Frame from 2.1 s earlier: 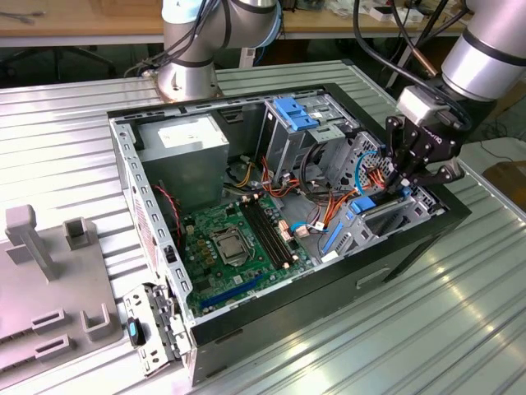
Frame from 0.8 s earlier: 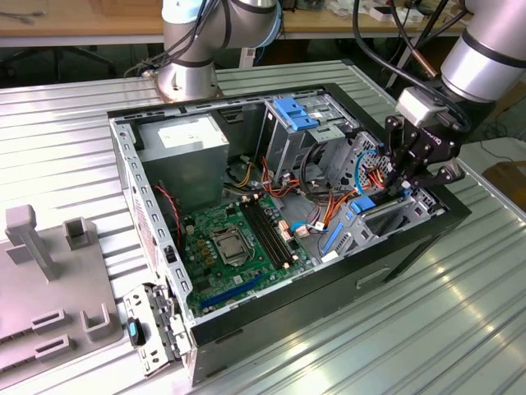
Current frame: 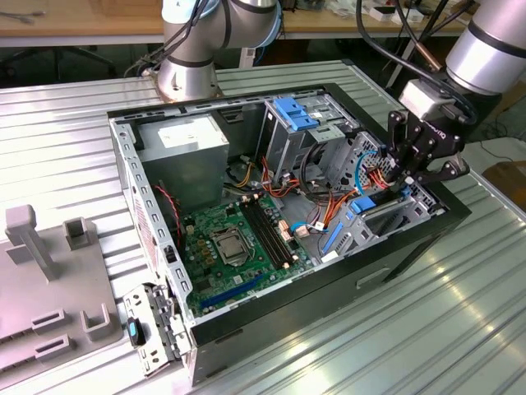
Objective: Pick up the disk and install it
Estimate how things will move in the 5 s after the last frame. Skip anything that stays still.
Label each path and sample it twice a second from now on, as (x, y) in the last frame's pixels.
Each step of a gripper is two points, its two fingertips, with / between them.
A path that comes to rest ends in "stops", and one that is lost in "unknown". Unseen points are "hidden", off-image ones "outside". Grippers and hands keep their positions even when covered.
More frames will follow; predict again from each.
gripper: (394, 177)/(401, 184) (398, 180)/(398, 181) (398, 180)/(398, 181) (405, 168)/(405, 168) (404, 160)/(404, 161) (399, 148)/(399, 148) (393, 140)/(393, 141) (390, 139)/(390, 139) (389, 139)/(390, 139) (389, 140)/(390, 141) (385, 138)/(392, 143)

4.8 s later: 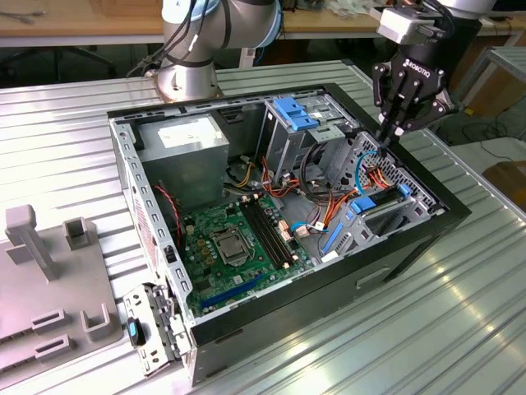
gripper: (385, 137)/(391, 142) (388, 141)/(395, 146) (385, 141)/(392, 145) (386, 145)/(393, 150) (389, 150)/(397, 154) (390, 152)/(404, 160) (390, 153)/(404, 160) (393, 156)/(408, 162) (398, 163)/(405, 165) (397, 167)/(401, 168) (387, 166)/(390, 168)

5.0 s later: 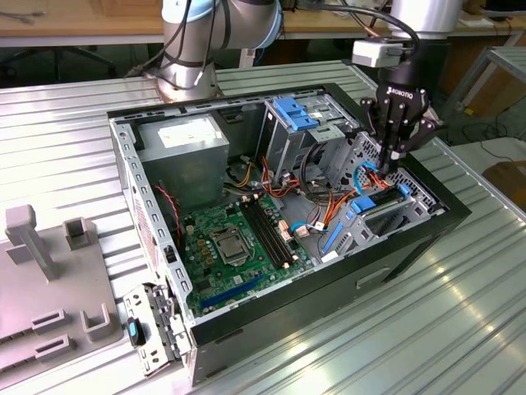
gripper: (387, 166)/(390, 168) (381, 165)/(384, 166) (386, 171)/(389, 173) (388, 173)/(391, 176) (392, 178)/(395, 180) (392, 178)/(395, 181) (391, 179)/(394, 182) stops

